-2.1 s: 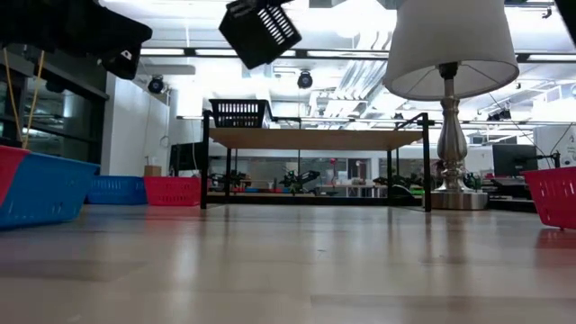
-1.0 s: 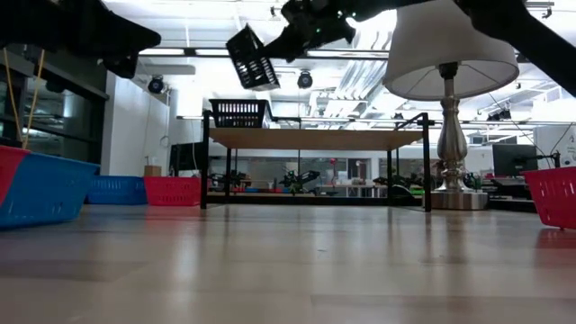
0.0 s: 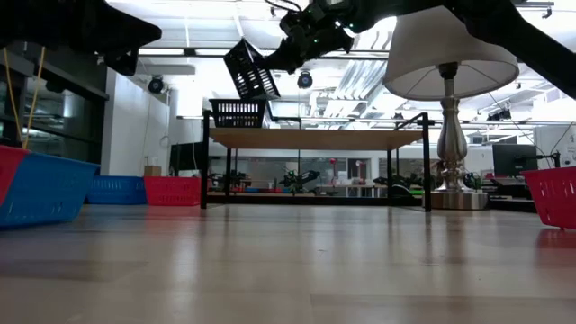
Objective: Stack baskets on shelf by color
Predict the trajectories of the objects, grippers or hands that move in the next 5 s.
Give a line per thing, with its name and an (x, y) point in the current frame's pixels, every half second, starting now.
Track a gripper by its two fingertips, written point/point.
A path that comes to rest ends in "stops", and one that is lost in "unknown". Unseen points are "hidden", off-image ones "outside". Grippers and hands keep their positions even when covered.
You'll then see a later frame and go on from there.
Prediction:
black plastic basket: (251, 72) (249, 77) (250, 109) (250, 109) (249, 109) (246, 110) stops
robot's left gripper: (160, 33)/(160, 33) (160, 34)/(160, 34) (160, 34)/(160, 34) (160, 35)/(160, 35) (160, 36)/(160, 36) (162, 38)/(162, 38) (161, 39)/(161, 39) (158, 55)/(158, 55) (161, 45)/(161, 45) (163, 24)/(163, 24) (114, 57)/(91, 39)
robot's right gripper: (260, 63)/(260, 63) (257, 70)/(257, 71) (267, 70)/(269, 74) (295, 93)/(295, 94) (290, 121)/(290, 121) (278, 112)/(278, 112) (285, 109)/(285, 109) (323, 129)/(323, 129) (345, 55)/(345, 55) (360, 4)/(360, 4) (354, 21)/(354, 21)

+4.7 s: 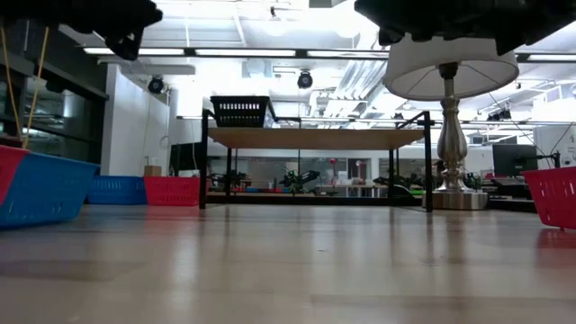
black plastic basket: hidden hidden hidden hidden hidden hidden hidden hidden hidden (208, 14) (227, 31)
robot's left gripper: (161, 17)/(156, 11) (10, 75)/outside outside outside outside outside outside outside (34, 45)/(34, 45) (189, 25)/(189, 25) (230, 30)/(230, 30)
robot's right gripper: (358, 4)/(358, 4) (353, 22)/(353, 22) (354, 21)/(354, 21) (357, 21)/(357, 21) (366, 8)/(366, 8) (365, 10)/(365, 10) (365, 10)/(365, 10) (365, 9)/(365, 9) (365, 9)/(365, 9) (365, 9)/(365, 9) (365, 14)/(365, 14)

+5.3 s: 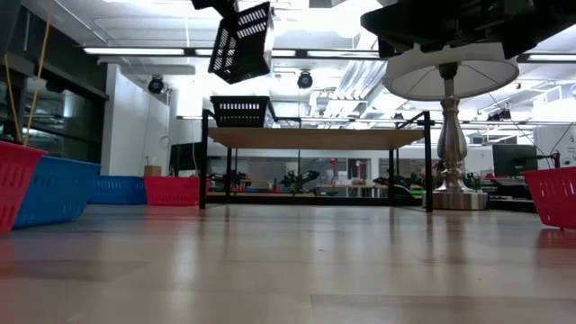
black plastic basket: (241, 44) (239, 52) (239, 61) (242, 70) (244, 79) (249, 83) (253, 103) stops
robot's left gripper: (236, 28)/(236, 28) (232, 36)/(232, 36) (233, 44)/(233, 44) (235, 54)/(235, 54) (239, 61)/(239, 61) (242, 59)/(240, 61) (242, 58)/(240, 62) (258, 62)/(258, 62) (270, 57)/(270, 57) (245, 74)/(245, 74) (244, 93)/(244, 93)

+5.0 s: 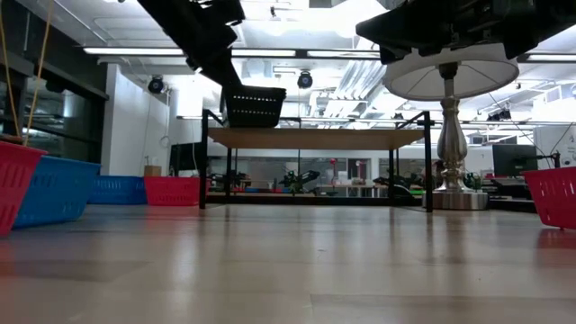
robot's left gripper: (244, 93)/(244, 93) (234, 103)/(234, 103) (224, 109)/(224, 109) (215, 27)/(215, 27) (194, 24)/(194, 24) (192, 26)/(192, 26) (193, 12)/(193, 12) stops
robot's right gripper: (359, 26)/(359, 26) (359, 26)/(359, 26) (359, 26)/(359, 26) (360, 29)/(360, 29) (360, 32)/(360, 32) (411, 83)/(411, 83) (536, 117)/(526, 121) (556, 147)/(538, 143) (562, 167)/(539, 161) outside/(561, 191) outside

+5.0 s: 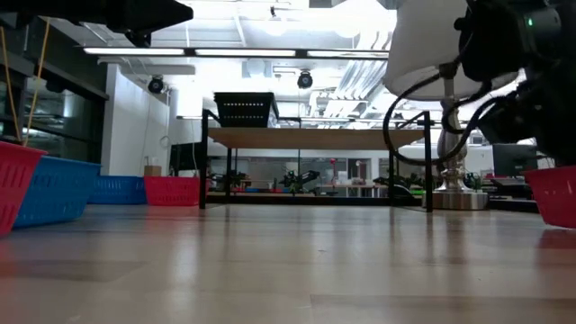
red plastic basket: (562, 196) (483, 140) (353, 73) (307, 76) (308, 99) (310, 104) (316, 109) (320, 112) (320, 112) (320, 112) (311, 112)
robot's left gripper: (192, 13)/(192, 13) (193, 12)/(193, 12) (193, 9)/(193, 9) (193, 12)/(193, 12) (192, 19)/(192, 19) stops
robot's right gripper: outside (440, 80)/(439, 80) (319, 11)/(319, 11) (315, 79)/(315, 79) (317, 91)/(317, 91) (315, 97)/(315, 97) (314, 96)/(315, 94) (344, 78)/(345, 77) (363, 112)/(363, 112) (356, 112)/(356, 112) (334, 114)/(334, 114)

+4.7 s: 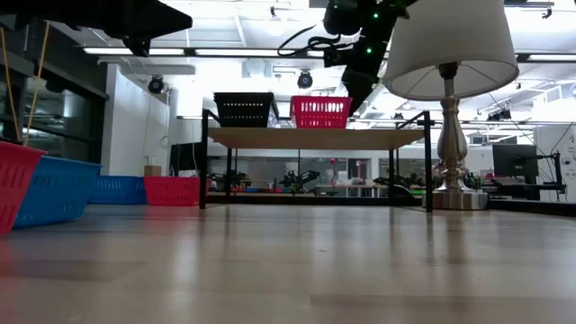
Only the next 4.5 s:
red plastic basket: (320, 112) (304, 112) (298, 112) stops
robot's left gripper: (192, 22)/(192, 22) (192, 22)/(192, 22) (192, 22)/(192, 22) (190, 20)/(190, 20) (190, 22)/(190, 22) outside outside outside stops
robot's right gripper: (347, 116)/(347, 116) (327, 112)/(327, 112) (336, 115)/(336, 115) (363, 92)/(363, 92) outside (368, 16)/(368, 16) stops

